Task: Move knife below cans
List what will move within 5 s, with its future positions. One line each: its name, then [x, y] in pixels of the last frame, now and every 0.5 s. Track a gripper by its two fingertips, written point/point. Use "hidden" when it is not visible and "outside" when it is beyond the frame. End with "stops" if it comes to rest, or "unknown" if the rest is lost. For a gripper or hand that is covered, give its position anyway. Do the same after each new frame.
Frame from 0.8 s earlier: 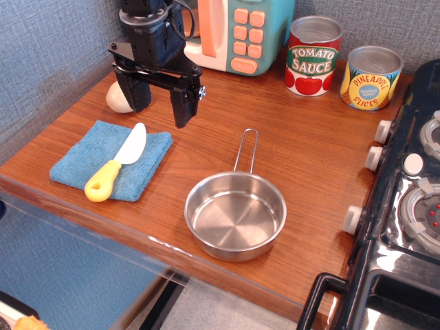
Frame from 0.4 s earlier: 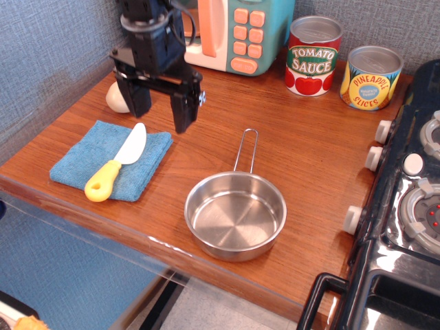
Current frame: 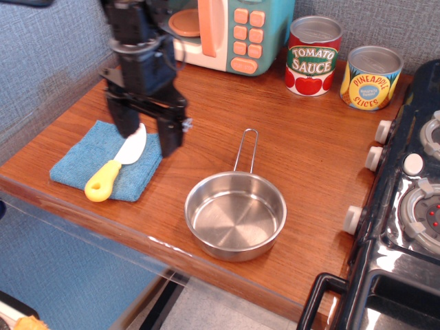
toy knife with yellow handle and white blade: [116, 162] [116, 162] [116, 162] [115, 162] [117, 154] [124, 133] [131, 111] [231, 106] [294, 121] [317, 135] [318, 138]
black robot gripper: [128, 135]/[168, 155] [95, 160]/[137, 180] [67, 181]/[111, 200] [71, 190]/[109, 204] [77, 187]/[111, 199] [85, 168]/[117, 178] [93, 148]/[124, 157] [193, 137]/[224, 148] [259, 148]/[290, 160] [282, 158]/[316, 172] [278, 149]/[324, 167]

